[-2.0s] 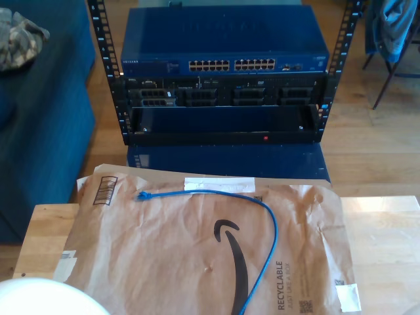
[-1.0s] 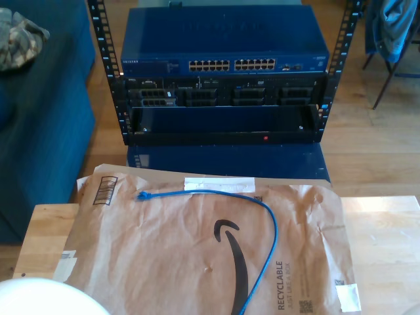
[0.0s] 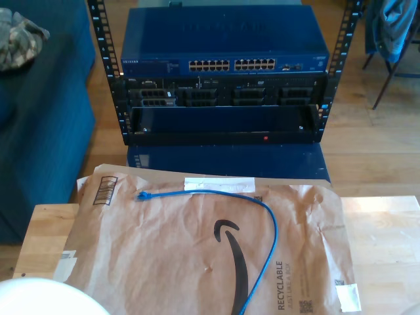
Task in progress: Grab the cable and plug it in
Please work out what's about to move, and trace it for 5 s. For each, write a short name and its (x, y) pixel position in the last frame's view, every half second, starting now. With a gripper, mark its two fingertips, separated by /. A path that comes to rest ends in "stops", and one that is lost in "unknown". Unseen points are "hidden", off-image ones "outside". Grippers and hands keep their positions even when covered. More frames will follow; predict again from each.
blue ethernet cable: (262, 204) (262, 204) (262, 204) (262, 204) (262, 204) (262, 204) (262, 204) (262, 204) (262, 206) (264, 203) (301, 200)
robot's left gripper: outside outside outside outside outside outside/(6, 273) (9, 298)/(23, 256) (10, 298)/(24, 257) (9, 298)/(23, 257) (9, 297)/(23, 256) (41, 246)/(53, 207)
robot's right gripper: outside outside outside outside (277, 161)/(284, 196) (172, 158)/(177, 188) (160, 175)/(160, 204) (159, 183)/(160, 204) (156, 190)/(156, 200) (155, 187)/(155, 189) (205, 150)/(205, 153)

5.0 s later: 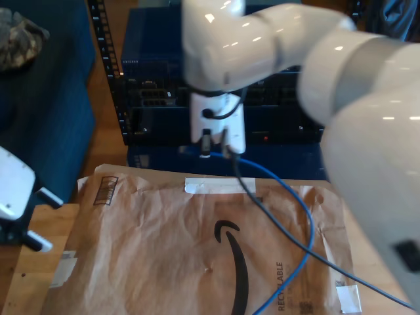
blue ethernet cable: (301, 200) (360, 200) (354, 203) (350, 205) (346, 195) (337, 192) (341, 204) (344, 210) (313, 207) (277, 202) (270, 201)
robot's left gripper: (41, 246)/(53, 207) (134, 192)/(141, 155) (205, 142)/(213, 103) (235, 111)/(239, 75) (235, 114)/(240, 78) (234, 114)/(240, 77) (231, 116)/(241, 74) (226, 135)/(246, 89) (229, 138)/(245, 101) (233, 118)/(233, 118) (212, 135)/(221, 89)
robot's right gripper: (205, 150)/(205, 153) (286, 130)/(285, 133) (302, 119)/(301, 122) (296, 115)/(295, 118) (293, 103)/(292, 106) (279, 95)/(278, 98) (267, 118)/(267, 120) (268, 128)/(268, 129) (267, 130)/(267, 131) (268, 135)/(268, 136) (270, 142)/(272, 166)

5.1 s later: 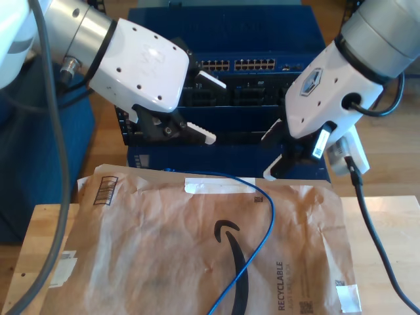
blue ethernet cable: (270, 201) (270, 201) (270, 201) (270, 201) (276, 200) (294, 181) (316, 176) (340, 233) (341, 236) (340, 236) (335, 233)
robot's left gripper: (208, 134)/(217, 88) (171, 160)/(178, 120) (133, 168)/(137, 133) (125, 177)/(129, 142) (124, 178)/(129, 143) (124, 177)/(129, 142) (120, 176)/(124, 142) (118, 178)/(122, 143) (119, 182)/(123, 148) stops
robot's right gripper: (270, 143)/(273, 171) (251, 159)/(252, 192) (224, 165)/(218, 191) (242, 166)/(233, 190) (258, 175)/(248, 197) (263, 168)/(262, 170) (304, 171)/(303, 174) (298, 191)/(293, 216) (218, 210)/(221, 237) (216, 214)/(219, 236) (218, 222)/(218, 228)

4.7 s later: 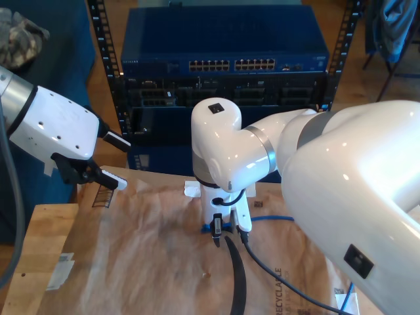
blue ethernet cable: (340, 236) (331, 231) (360, 205) (338, 192) (329, 176) (325, 192) (326, 193) (324, 196) (322, 197) (318, 187) (311, 174)
robot's left gripper: (119, 182)/(123, 148) (119, 181)/(123, 147) (127, 159)/(131, 124) (160, 104)/(163, 66) (207, 107)/(213, 71) (217, 108)/(221, 76) (221, 106)/(224, 89) (222, 103)/(224, 93) (221, 99)/(222, 94) (210, 88)/(210, 85) (182, 63)/(183, 63)
robot's right gripper: (217, 216)/(219, 232) (218, 208)/(218, 213) (264, 129)/(263, 134) (257, 105)/(256, 109) (258, 82)/(257, 87) (241, 101)/(240, 106) (241, 103)/(241, 108) (241, 108)/(241, 113) (242, 110)/(241, 121) (271, 40)/(269, 92) outside/(249, 46)

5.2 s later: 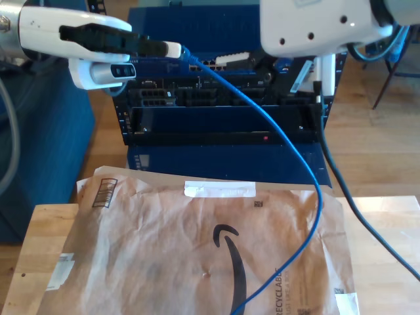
blue ethernet cable: (306, 166) (300, 154) (299, 149) (299, 150) (293, 161) (312, 146) (341, 155) (373, 144) (395, 163) (407, 182) (412, 195)
robot's left gripper: (173, 51)/(175, 52) (148, 33)/(152, 33) (146, 40)/(151, 40) (142, 34)/(147, 35) (142, 37)/(147, 38) (140, 39)/(146, 39) (105, 12)/(148, 14) (91, 82)/(101, 71) outside outside outside
robot's right gripper: outside/(226, 57) (185, 4)/(195, 85) (173, 13)/(178, 62) (175, 5)/(179, 54) (169, 20)/(173, 59) (164, 30)/(167, 54) (159, 44)/(160, 54) (242, 34)/(241, 41) (265, 73)/(265, 79) (274, 96)/(274, 102) (276, 107)/(276, 112)

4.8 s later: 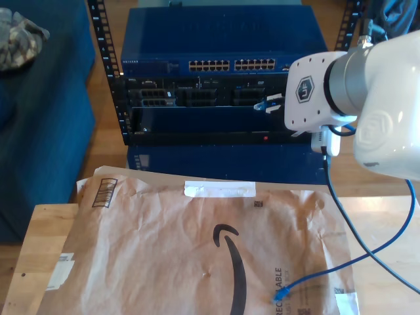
blue ethernet cable: (411, 190) (413, 203) (413, 214) (413, 223) (412, 223) (405, 205) (393, 196) (380, 191) (367, 185) (354, 182) (345, 175)
robot's right gripper: (275, 104)/(275, 109) (277, 116)/(277, 121) (285, 124)/(285, 129) (311, 125)/(310, 130) (325, 118)/(323, 124) (314, 97)/(313, 102) (305, 104)/(304, 109) (277, 103)/(277, 108) (277, 86)/(277, 91) (269, 93)/(268, 97) (265, 82)/(264, 86)

